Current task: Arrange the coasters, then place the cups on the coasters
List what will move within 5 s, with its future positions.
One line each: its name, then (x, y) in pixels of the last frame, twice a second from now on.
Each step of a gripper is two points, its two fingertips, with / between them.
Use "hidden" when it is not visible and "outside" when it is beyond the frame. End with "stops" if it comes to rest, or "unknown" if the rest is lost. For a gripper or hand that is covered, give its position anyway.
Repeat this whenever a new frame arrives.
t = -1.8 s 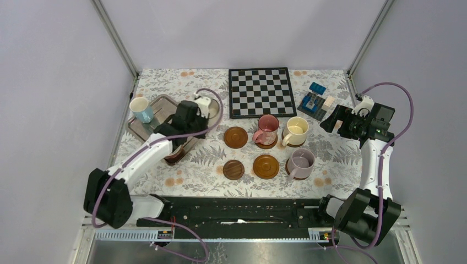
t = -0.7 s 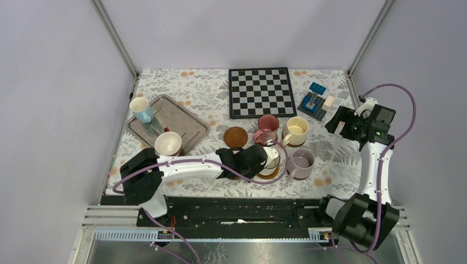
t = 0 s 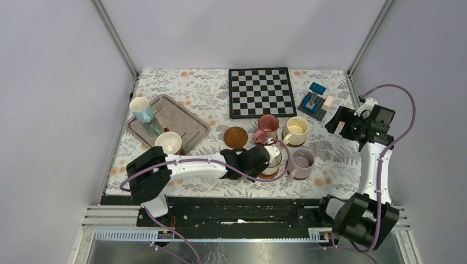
light blue mug: (142, 110) (142, 110) (142, 110) (142, 110) (142, 110) (142, 110) (142, 110) (142, 110) (142, 109) (144, 104) (179, 104)
robot's left gripper: (256, 171)/(258, 173) (256, 172)/(257, 174) (256, 167)/(265, 176) (256, 171)/(263, 180) (246, 159)/(258, 176) (189, 107)/(207, 114) (136, 112)/(156, 109) (137, 117)/(151, 113) (143, 119)/(150, 117) (147, 117)/(149, 116) (183, 100)/(185, 100)

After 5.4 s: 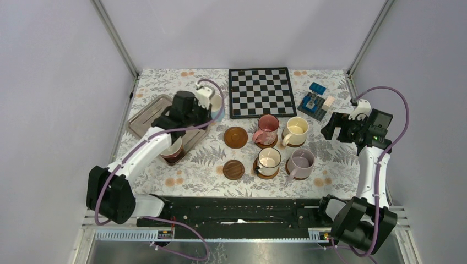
light blue mug: (213, 108) (223, 118) (229, 124) (234, 129) stops
robot's left gripper: (209, 118)/(211, 119) (228, 137)/(230, 139) (229, 137)/(231, 139) (229, 138)/(231, 140) (227, 137)/(232, 141) (218, 131)/(234, 143) (187, 116)/(204, 124) (172, 118)/(175, 119) (165, 126)/(166, 127) (158, 136)/(164, 138) (149, 124)/(157, 136)

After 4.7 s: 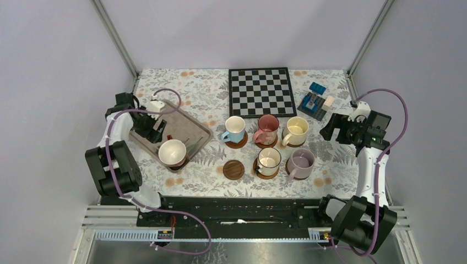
red cup with white interior: (172, 152) (172, 152) (174, 153) (178, 155) (181, 157) (183, 158) (185, 163) (187, 165) (188, 165) (188, 157) (186, 137)
metal tray: (171, 136) (171, 136) (172, 136) (176, 138) (178, 139) (180, 140) (182, 144) (182, 146) (182, 147) (179, 140) (176, 132)
robot's left gripper: (149, 130)/(162, 140) (155, 121)/(158, 135) (167, 131)/(161, 147) (172, 137)/(164, 153) (176, 137)/(167, 153) (177, 141)/(168, 156) (175, 150)/(169, 159) (181, 152)/(173, 164) (178, 157)/(176, 160) (172, 153)/(171, 156) (170, 143)/(171, 145)

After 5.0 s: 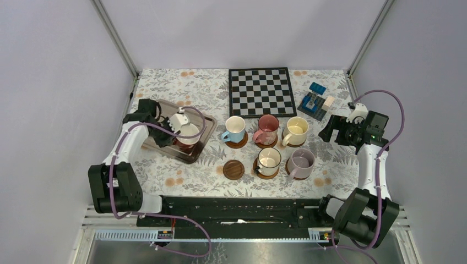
red cup with white interior: (186, 136) (183, 136) (182, 136) (181, 135) (180, 134) (185, 131) (216, 153) (233, 161) (233, 159) (233, 163) (233, 164)
robot's left gripper: (171, 141)/(172, 144) (171, 142)/(173, 145) (167, 149)/(173, 155) (169, 147)/(175, 152) (172, 149)/(174, 150) (180, 145)/(182, 147) (205, 166)/(206, 169) (219, 172)/(220, 175) (221, 170)/(222, 173) (217, 174)/(218, 176) (218, 174)/(220, 177)

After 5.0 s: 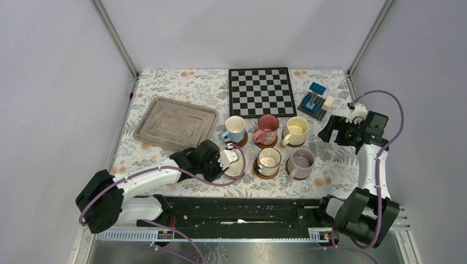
metal tray: (176, 125) (176, 125) (176, 125) (176, 125) (176, 125) (176, 125) (176, 125) (176, 125) (176, 129) (176, 133) (177, 137)
robot's left gripper: (218, 174)/(220, 177) (219, 169)/(222, 178) (220, 173)/(222, 176) (220, 173)/(222, 176) (219, 166)/(223, 177) (219, 169)/(222, 178) (220, 175)/(221, 183) (200, 139)/(209, 151) (160, 123)/(172, 129) (151, 136)/(162, 140) (153, 151)/(165, 155)

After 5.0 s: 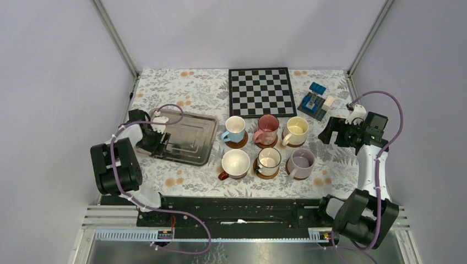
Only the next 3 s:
metal tray: (177, 136) (177, 144) (178, 147) (178, 147) (172, 147) (172, 150) (171, 152)
robot's left gripper: (153, 150)/(165, 155) (153, 159)/(165, 163) (147, 137)/(159, 140) (143, 133)/(153, 135) (137, 137)/(140, 137) (136, 144)/(139, 144) (131, 145)/(145, 144)

